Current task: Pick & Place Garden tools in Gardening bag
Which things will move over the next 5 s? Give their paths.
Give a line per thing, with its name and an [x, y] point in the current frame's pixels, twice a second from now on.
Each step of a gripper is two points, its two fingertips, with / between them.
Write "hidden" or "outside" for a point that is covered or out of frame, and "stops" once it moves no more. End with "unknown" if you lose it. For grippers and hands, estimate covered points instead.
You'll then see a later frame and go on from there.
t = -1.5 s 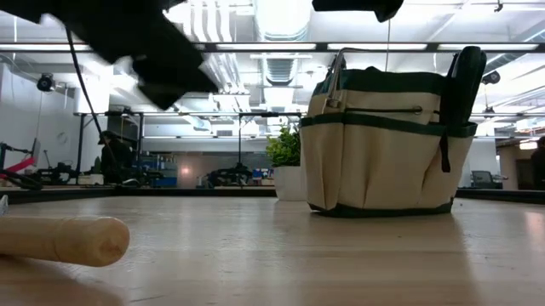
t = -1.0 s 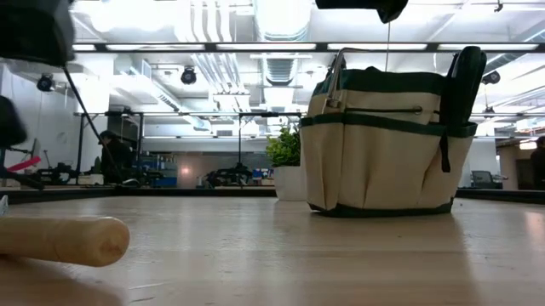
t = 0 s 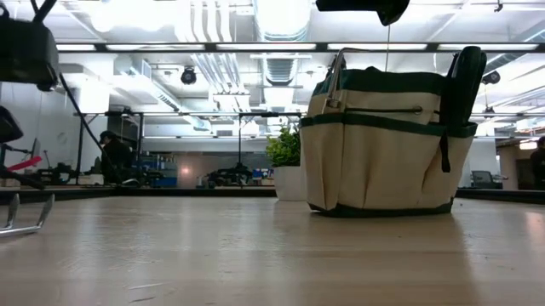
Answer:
wooden-handled three-prong cultivator: [17, 218] [20, 218] [22, 218] [53, 196] [126, 138] [202, 81] [264, 48] [289, 59] [297, 84] [314, 114] [320, 113]
robot's left gripper: outside [4, 210]/outside [12, 205]/outside [13, 198]/[12, 198] [114, 114]/[114, 114] [194, 23]/[194, 23] outside [256, 21]/[256, 21] [270, 32]/[270, 33] [289, 53]/[290, 55] [294, 50]/[298, 55]
robot's right gripper: [315, 11]/[316, 16] [315, 11]/[316, 17] [315, 12]/[316, 16] [315, 11]/[316, 17] outside outside outside outside outside outside outside

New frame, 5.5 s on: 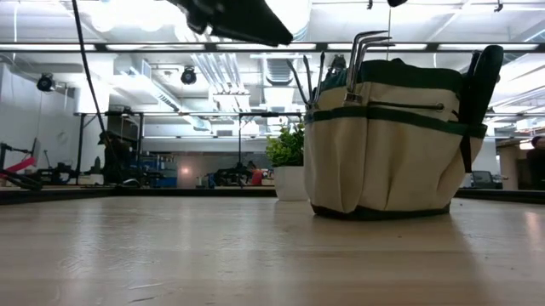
robot's left gripper: [274, 31]/[285, 28] outside [257, 7]/[257, 7] [194, 30]/[194, 30] [154, 47]/[153, 47] [133, 45]/[133, 45] [119, 49]/[118, 48] [123, 57]/[122, 57] stops
robot's right gripper: outside outside [408, 6]/[408, 6] [414, 48]/[414, 48] [433, 42]/[433, 42] [436, 57]/[436, 57] [438, 76]/[438, 76] [431, 80]/[431, 80] stops

